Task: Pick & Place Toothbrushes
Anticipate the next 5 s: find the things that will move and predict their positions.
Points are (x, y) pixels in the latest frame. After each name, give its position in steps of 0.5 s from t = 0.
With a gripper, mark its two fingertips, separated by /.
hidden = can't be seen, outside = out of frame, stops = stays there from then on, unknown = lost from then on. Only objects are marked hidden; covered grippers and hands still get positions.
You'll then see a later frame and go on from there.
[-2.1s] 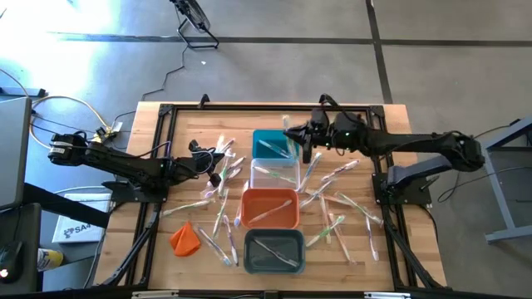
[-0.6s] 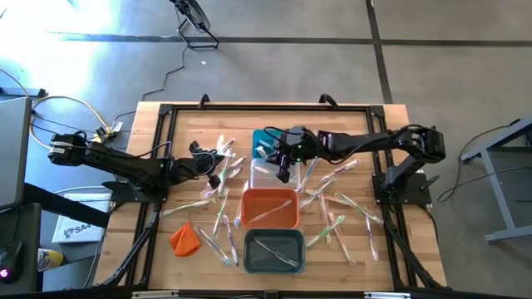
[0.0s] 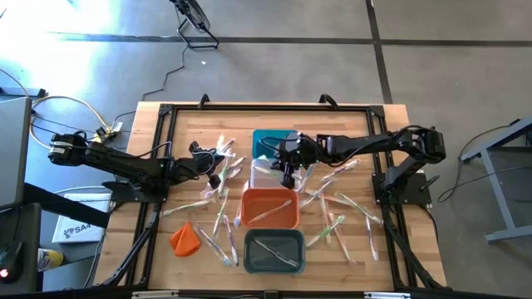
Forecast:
robot's right gripper: (271, 167)/(271, 167) (268, 170)/(268, 170) (267, 176)/(267, 175) (267, 177)/(267, 176) (267, 172)/(269, 164) (284, 160)/(285, 155) (322, 165)/(323, 161) (334, 167)/(335, 164) (335, 177)/(337, 174) (340, 187)/(342, 184) (348, 191)/(350, 189)

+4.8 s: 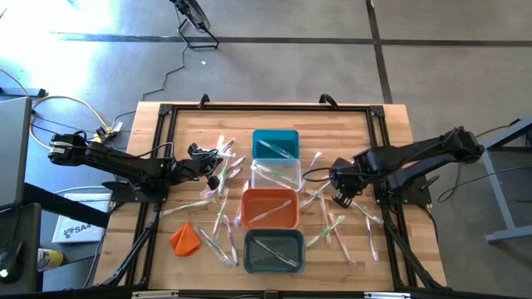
wrapped green toothbrush: (361, 208) (361, 208) (361, 208) (361, 208) (361, 208) (361, 208) (361, 208) (360, 208) (358, 206) (353, 202) (349, 198)
robot's right gripper: (344, 190)/(347, 187) (352, 192)/(355, 188) (353, 194)/(359, 187) (354, 195)/(359, 189) (352, 190)/(358, 184) (357, 194)/(363, 188) (349, 195)/(354, 190) (346, 200)/(351, 192) (345, 201)/(351, 194) (346, 200)/(349, 196) (345, 196)/(345, 195)

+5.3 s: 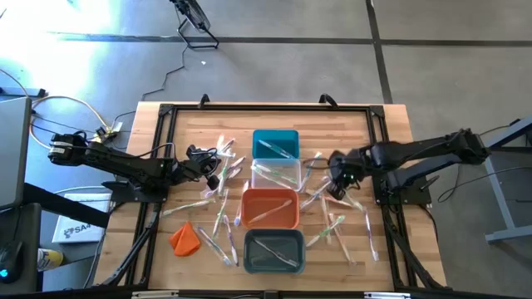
wrapped green toothbrush: (346, 195) (314, 172) (282, 148) (279, 149) (276, 150) (276, 148) (273, 150) (273, 160) (274, 172) stops
robot's right gripper: (332, 179)/(333, 178) (296, 137)/(297, 137) (280, 136)/(281, 136) (267, 144)/(267, 143) (271, 140)/(272, 139) (272, 137)/(273, 136) (267, 143)/(267, 143) (266, 152)/(266, 151) (265, 161)/(265, 159) (265, 171)/(267, 164) (266, 170)/(267, 163)

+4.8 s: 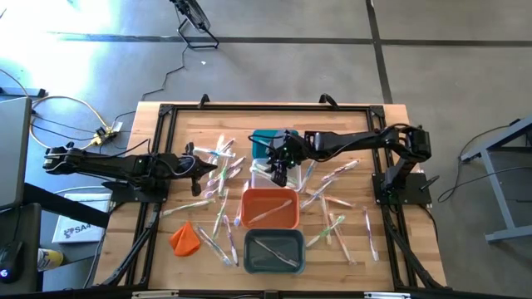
robot's right gripper: (266, 171)/(267, 164) (278, 163)/(280, 156) (308, 159)/(310, 151) (321, 170)/(321, 163) (314, 171)/(313, 164) (310, 173)/(309, 166) (311, 173)/(309, 166) (312, 175)/(309, 168) (318, 175)/(317, 172) (323, 173)/(323, 172) (326, 168)/(326, 168)

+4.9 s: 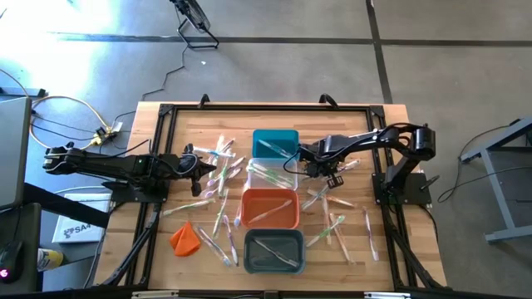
wrapped blue toothbrush: (316, 172) (322, 165) (332, 157) (341, 151) (339, 147) (333, 141) (327, 135) (320, 130) (313, 129) (303, 135) (300, 135)
robot's right gripper: (327, 169)/(326, 168) (328, 164)/(328, 164) (330, 153)/(330, 152) (334, 145)/(334, 145) (329, 141)/(330, 140) (323, 137)/(323, 137) (318, 134)/(318, 134) (316, 129)/(316, 128) (309, 128)/(309, 128) (298, 134)/(298, 133) (295, 134)/(295, 133)

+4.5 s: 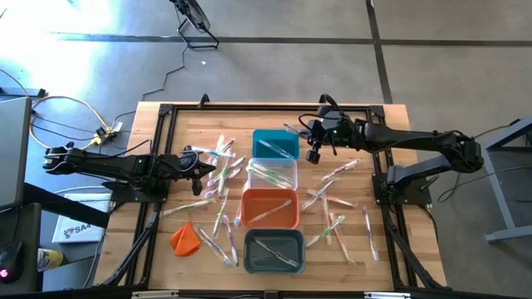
wrapped blue toothbrush: (303, 135) (300, 135) (298, 134) (296, 134) (289, 135) (281, 136) (276, 139) (275, 143) stops
robot's right gripper: (298, 134)/(298, 133) (295, 134)/(295, 133) (294, 129)/(294, 128) (289, 131)/(289, 131) (270, 138)/(270, 138) (274, 137)/(274, 137) (275, 144)/(275, 143) (276, 150)/(276, 149) (276, 149)/(279, 144) (276, 142)/(279, 136) (284, 133)/(285, 130)

